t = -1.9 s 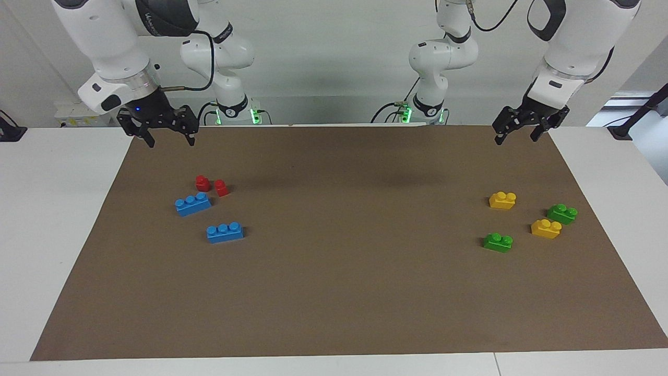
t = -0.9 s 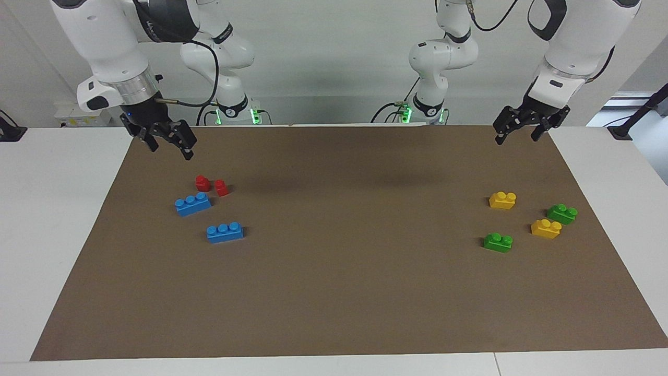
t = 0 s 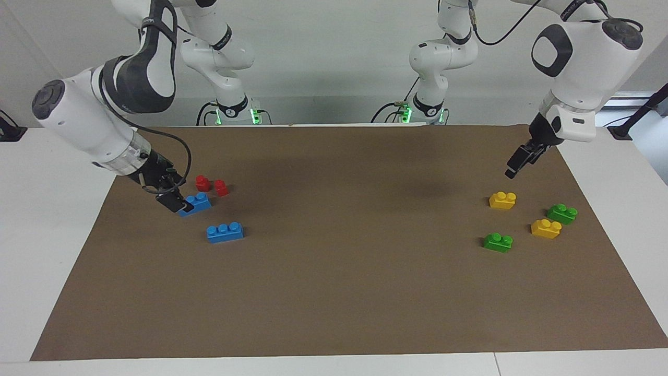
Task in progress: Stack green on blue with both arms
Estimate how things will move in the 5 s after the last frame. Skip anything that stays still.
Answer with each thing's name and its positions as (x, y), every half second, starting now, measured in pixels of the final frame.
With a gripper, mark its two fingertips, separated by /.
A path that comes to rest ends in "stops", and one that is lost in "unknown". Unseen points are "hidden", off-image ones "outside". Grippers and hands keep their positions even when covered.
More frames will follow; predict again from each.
long blue brick: (225, 232) (225, 232) (225, 232) (225, 232) (225, 232) (250, 223) (293, 207) (335, 197) (355, 196) (355, 200) (353, 202)
green brick: (498, 242) (498, 242) (498, 242) (498, 242) (498, 242) (500, 242) (503, 241) (502, 229) (477, 204) (434, 187) (388, 186)
robot's left gripper: (514, 190)/(527, 173) (513, 218)/(516, 195) (513, 241)/(510, 216) (517, 254)/(511, 227) (511, 256)/(505, 230) (508, 253)/(504, 236) (512, 250)/(510, 241) (515, 232)/(513, 222) (488, 199)/(487, 190) (442, 194)/(441, 185) (393, 195)/(393, 186)
robot's right gripper: (187, 195)/(193, 219) (198, 216)/(199, 242) (207, 219)/(206, 245) (214, 220)/(213, 246) (215, 222)/(217, 243) (215, 230)/(217, 238) (254, 212)/(255, 222) (339, 191)/(339, 200) (348, 192)/(349, 200) (346, 196)/(346, 204) (344, 198)/(344, 205)

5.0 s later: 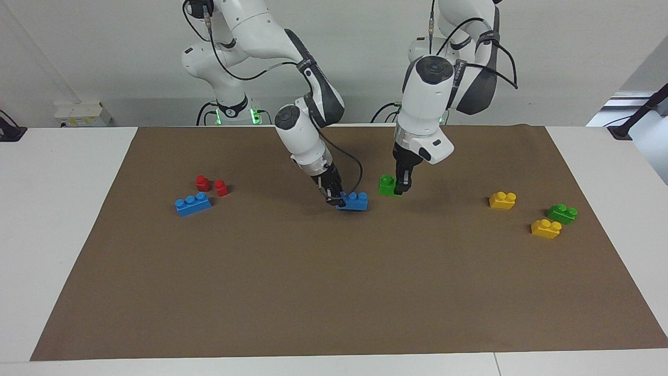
green brick: (390, 186) (367, 192) (362, 192) (358, 190) (357, 188) (355, 191) stops
robot's left gripper: (395, 194)/(395, 186) (375, 201)/(376, 193) (368, 199)/(369, 191) (365, 197)/(365, 189) (364, 196)/(364, 189) (362, 198)/(362, 191) (362, 200)/(362, 193) (381, 209)/(381, 189) (425, 213)/(423, 191) (468, 219)/(472, 197) (495, 210)/(511, 191)
robot's right gripper: (344, 198)/(344, 205) (342, 197)/(343, 205) (343, 197)/(344, 204) (342, 197)/(343, 205) (342, 198)/(343, 206) (342, 198)/(343, 206) (342, 199)/(343, 206) (340, 199)/(341, 208) (318, 200)/(319, 224) (249, 196)/(263, 214) (173, 157)/(205, 159)

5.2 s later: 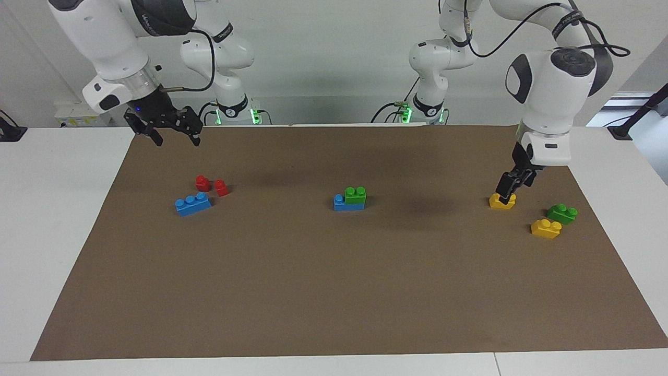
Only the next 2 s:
robot's left gripper: (505, 201)/(527, 185) (507, 162)/(540, 156) (506, 151)/(541, 146) stops
robot's right gripper: (162, 144)/(197, 144) (154, 140)/(192, 138) (155, 140)/(192, 138) (153, 143)/(190, 141) (148, 142)/(186, 141)

